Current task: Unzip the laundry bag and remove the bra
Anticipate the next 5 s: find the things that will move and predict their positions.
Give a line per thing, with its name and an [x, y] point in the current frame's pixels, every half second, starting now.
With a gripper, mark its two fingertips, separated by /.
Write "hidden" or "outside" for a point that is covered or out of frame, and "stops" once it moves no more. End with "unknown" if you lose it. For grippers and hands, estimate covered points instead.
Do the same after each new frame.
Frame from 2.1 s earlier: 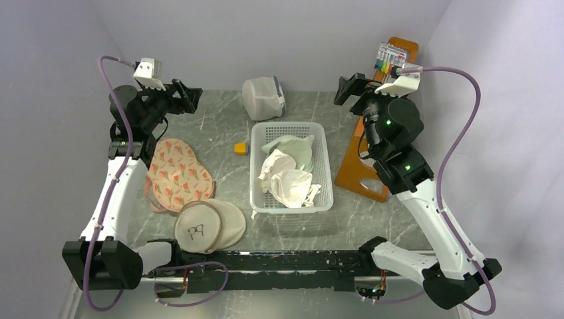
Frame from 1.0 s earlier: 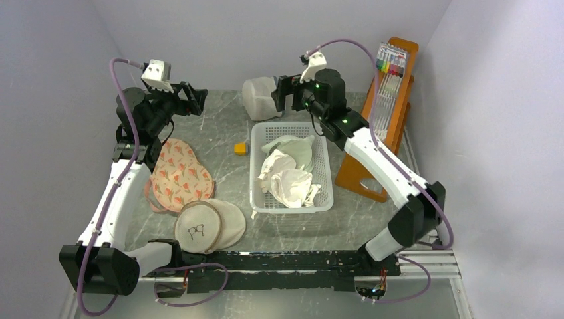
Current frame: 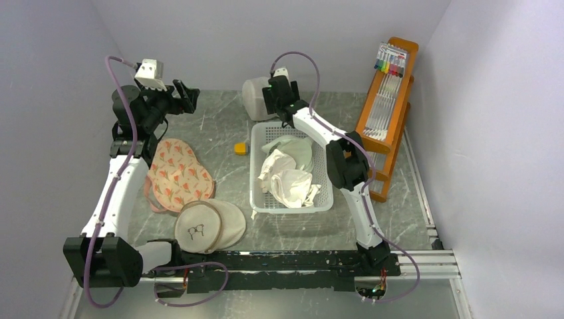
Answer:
white mesh laundry bag: [264, 98] [260, 96] [236, 111] [208, 141] [225, 152] [223, 166] stops
robot's left gripper: [175, 87]/[199, 90] [178, 89]/[201, 92] [175, 89]/[198, 92] [141, 90]/[170, 87] [139, 92]/[167, 87] [148, 93]/[175, 90] [186, 94]/[213, 100] [194, 111]/[220, 120] [202, 128]/[226, 137] [201, 151]/[219, 157] [204, 158]/[219, 162]
robot's right gripper: [274, 105]/[291, 101] [269, 99]/[272, 98] [236, 88]/[238, 87] [214, 136]/[216, 134] [218, 163]/[221, 155] [223, 162]/[241, 144] [230, 191]/[242, 183] [238, 161]/[246, 158] [235, 151]/[246, 147] [240, 156]/[251, 149] [230, 188]/[241, 177]

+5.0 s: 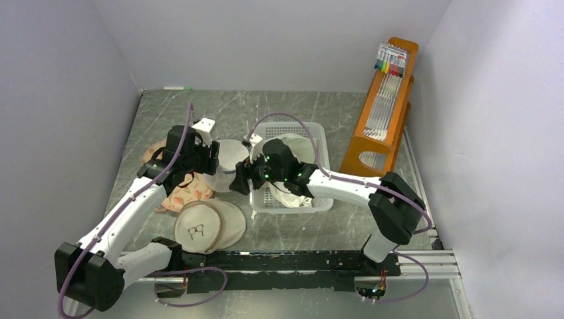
white plastic basket: [291, 167] [291, 167] [291, 164] [292, 149] [293, 144] stops
white and pale green garments: [289, 172] [290, 172] [291, 168] [292, 154] [291, 146] stops
robot's left gripper: [204, 158]/[219, 162] [202, 157]/[218, 162] [201, 155]/[218, 160] [202, 155]/[218, 160] [199, 154]/[216, 159] [187, 150]/[207, 154] [187, 150]/[207, 154] [186, 150]/[207, 154] [186, 150]/[206, 154] [186, 150]/[207, 154] [201, 152]/[221, 160]
robot's right gripper: [230, 186]/[242, 175] [253, 163]/[274, 154] [268, 134]/[290, 131] [272, 126]/[293, 120] [253, 119]/[276, 108] [243, 173]/[253, 167] [226, 182]/[233, 179] [222, 178]/[229, 176] [218, 173]/[223, 172] [219, 169]/[221, 169] [232, 172]/[233, 172]

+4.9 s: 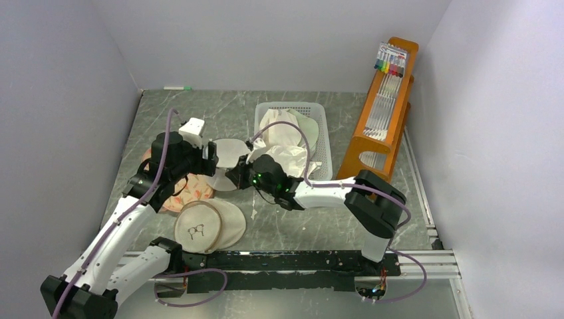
white mesh laundry bag: [227, 164] [230, 165] [232, 166] [232, 167] [233, 170] [234, 171] [231, 177] [230, 179] [233, 178] [237, 180] [235, 176]
robot's left gripper: [195, 151]/[218, 158] [220, 163]/[233, 174] [230, 168]/[238, 176] [230, 169]/[230, 169] [225, 166]/[225, 166] [223, 165]/[226, 168] [221, 157]/[237, 173] [226, 165]/[238, 176] [230, 168]/[231, 169] [225, 164]/[225, 164] [220, 161]/[232, 170]
robot's right gripper: [227, 172]/[227, 172] [244, 169]/[245, 169] [241, 176]/[242, 176] [241, 174]/[242, 173] [252, 155]/[253, 155] [253, 152]/[253, 152] [237, 164]/[237, 164] [236, 169]/[237, 168] [240, 165]/[240, 165] [258, 155]/[259, 155] [247, 164]/[247, 164]

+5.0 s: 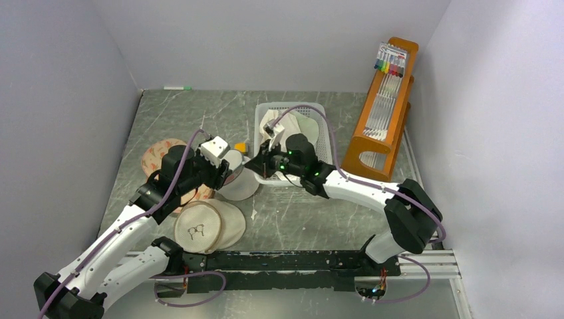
robot's left gripper: [220, 161]/[232, 170] [225, 165]/[231, 169] [229, 167]/[229, 167] [224, 164]/[224, 164] [222, 161]/[233, 171] [220, 159]/[234, 173] [212, 154]/[229, 167] [228, 164]/[242, 177] [230, 166]/[232, 168] [227, 166]/[227, 166] [226, 168]/[226, 168]
robot's right gripper: [245, 165]/[246, 164] [237, 168]/[238, 168] [239, 166]/[240, 166] [255, 156]/[255, 156] [248, 160]/[248, 160] [242, 162]/[243, 162] [248, 158]/[249, 158] [244, 162]/[244, 162] [244, 164]/[245, 164] [247, 160]/[248, 159] [242, 157]/[242, 157]

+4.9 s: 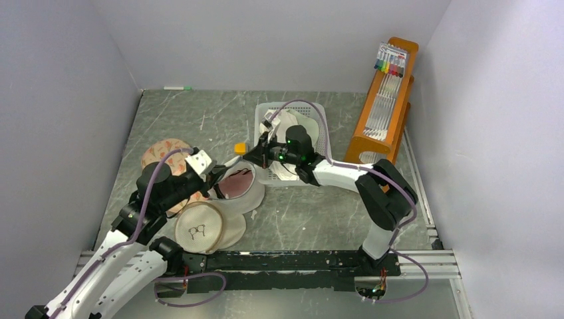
white mesh laundry bag: [238, 185] [239, 185] [239, 186] [239, 187] [239, 187] [239, 187] [238, 186] [242, 184] [241, 181] [234, 175] [227, 169]
robot's left gripper: [227, 167]/[227, 167] [225, 163]/[228, 166] [219, 149]/[235, 164] [228, 160]/[243, 165] [249, 183]/[272, 192] [243, 181]/[262, 186] [243, 172]/[243, 172] [241, 166]/[241, 166] [236, 156]/[236, 156] [221, 141]/[221, 141] [214, 139]/[214, 139]
robot's right gripper: [244, 156]/[244, 156] [244, 158]/[244, 157] [249, 158]/[250, 158] [249, 158]/[250, 158] [250, 158]/[250, 158] [250, 158]/[250, 157] [247, 161]/[247, 161] [237, 157]/[237, 157] [248, 147]/[252, 144] [259, 155]/[269, 149] [239, 173]/[255, 161]

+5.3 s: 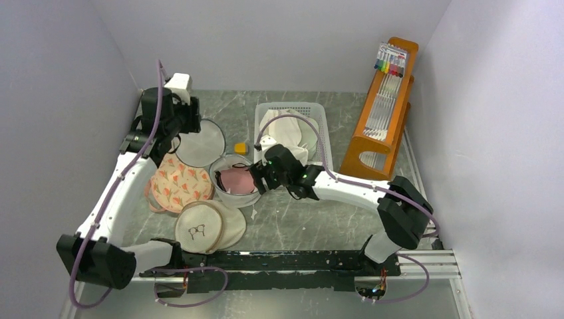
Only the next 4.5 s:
white mesh laundry bag: [222, 165] [230, 172] [233, 174] [233, 174] [233, 176] stops
robot's left gripper: [183, 115]/[201, 117] [187, 147]/[210, 151] [200, 163]/[219, 166] [211, 171]/[216, 172] [216, 168]/[216, 168] [219, 164]/[219, 164] [222, 165]/[222, 165] [224, 166]/[224, 166] stops
robot's right gripper: [255, 183]/[271, 172] [251, 175]/[267, 163] [247, 173]/[263, 162] [245, 176]/[261, 164] [237, 170]/[251, 158] [232, 194]/[239, 186] [231, 191]/[240, 183] [227, 171]/[237, 166] [223, 173]/[234, 169] [223, 170]/[228, 169]

